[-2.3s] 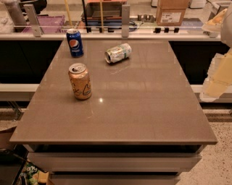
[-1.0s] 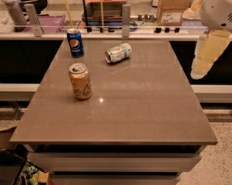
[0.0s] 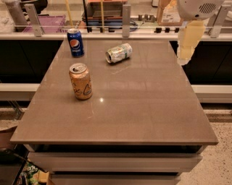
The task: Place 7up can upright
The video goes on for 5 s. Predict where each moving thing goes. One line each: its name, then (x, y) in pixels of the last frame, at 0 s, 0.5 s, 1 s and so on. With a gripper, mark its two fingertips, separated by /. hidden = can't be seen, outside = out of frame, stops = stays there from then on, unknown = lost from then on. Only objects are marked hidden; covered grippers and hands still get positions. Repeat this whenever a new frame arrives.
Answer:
robot gripper with yellow fingers: (182, 63)/(165, 9) (173, 62)/(158, 10) (165, 61)/(151, 12) (156, 61)/(142, 14) (152, 60)/(138, 14) (150, 58)/(134, 12) (145, 57)/(128, 14) (139, 57)/(119, 19) (134, 59)/(113, 23) (131, 59)/(110, 25) (129, 59)/(107, 28)

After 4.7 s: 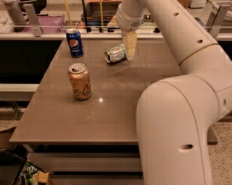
silver and green 7up can: (118, 53) (118, 53) (118, 53) (118, 53) (118, 53) (118, 55) (117, 53) (117, 54) (117, 53) (119, 50) (122, 46)
robot gripper with yellow fingers: (130, 59)/(108, 26) (128, 60)/(107, 29) (128, 62)/(107, 33) (129, 65)/(109, 38) (127, 66)/(111, 46) (124, 64)/(114, 49) (121, 61)/(113, 48) (120, 61)/(113, 48) (121, 60)/(113, 47) (123, 58)/(115, 44) (125, 55)/(117, 40)

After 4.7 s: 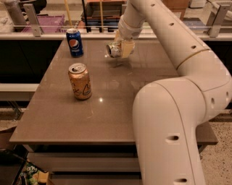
silver and green 7up can: (120, 49) (123, 45) (122, 42) (120, 41) (118, 39) (117, 38) (117, 38) (117, 38) (121, 35) (125, 32) (127, 32)
robot gripper with yellow fingers: (124, 57)/(116, 43) (125, 54)/(117, 39) (124, 52)/(116, 36) (123, 51)/(114, 35) (121, 49)/(112, 33) (119, 49)/(111, 32) (118, 49)/(111, 31) (117, 49)/(113, 30) (119, 47)/(117, 28) (122, 44)/(122, 25) (124, 44)/(124, 25)

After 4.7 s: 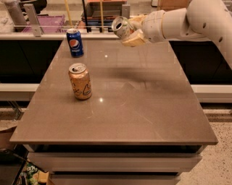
silver and green 7up can: (126, 31) (127, 32) (128, 33) (129, 34) (130, 37) (128, 39) (126, 40) (123, 43) (120, 47) (118, 53) (118, 58)
robot gripper with yellow fingers: (123, 43)/(123, 25) (124, 44)/(125, 25) (124, 45)/(127, 25) (125, 46)/(128, 26) (126, 49)/(130, 29) (124, 51)/(128, 32) (122, 52)/(126, 34) (119, 54)/(123, 37) (115, 57)/(120, 41) (113, 61)/(118, 47) (113, 66)/(118, 53)

